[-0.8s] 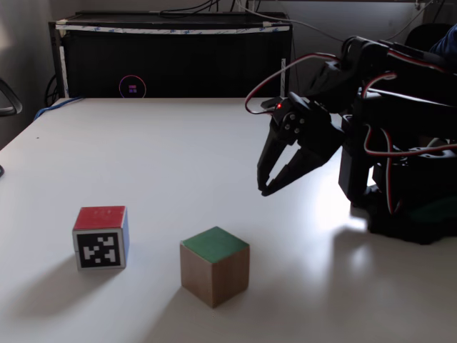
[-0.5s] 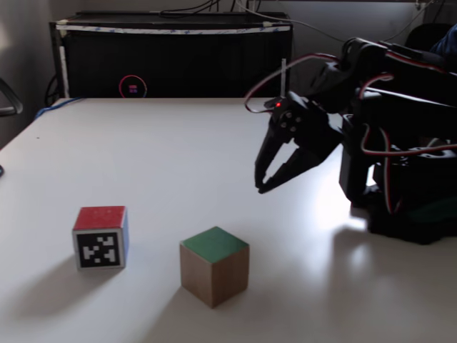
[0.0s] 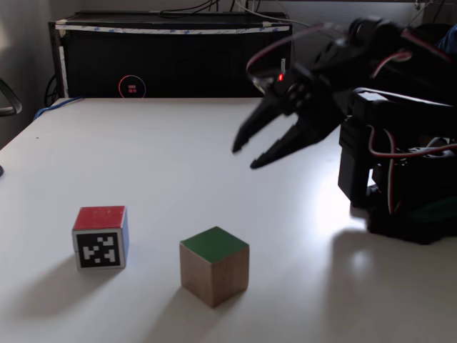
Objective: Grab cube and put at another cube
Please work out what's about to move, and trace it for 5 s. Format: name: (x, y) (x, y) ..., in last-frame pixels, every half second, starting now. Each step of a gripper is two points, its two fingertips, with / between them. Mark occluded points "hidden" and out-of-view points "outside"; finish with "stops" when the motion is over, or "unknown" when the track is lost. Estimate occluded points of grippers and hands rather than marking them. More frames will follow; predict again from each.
green-topped wooden cube: (215, 266) (215, 266) (215, 266) (215, 266) (215, 266) (216, 265) (208, 247) (171, 199) (132, 165) (117, 175) (105, 183)
gripper: (251, 170)/(236, 157) (247, 165)/(203, 160) (263, 207)/(208, 229) (238, 219)/(175, 248) (243, 250)/(184, 288) (245, 261)/(204, 288) (238, 258)/(204, 279) (202, 197)/(156, 203) (154, 169)/(109, 169) (138, 181)/(94, 181) (128, 194)/(83, 194)

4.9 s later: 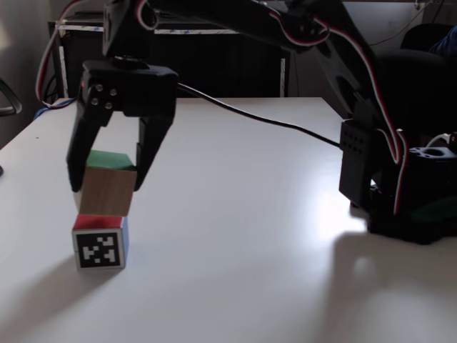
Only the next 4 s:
green-topped wooden cube: (106, 183) (104, 184) (103, 184) (105, 189) (107, 195) stops
gripper: (130, 192)/(85, 193) (127, 195)/(82, 196) (126, 191)/(82, 192) (128, 195)/(84, 196) (132, 203)/(81, 206) (135, 199)/(63, 203) (211, 94)/(128, 65) (238, 112)/(197, 70) (249, 198)/(249, 198)

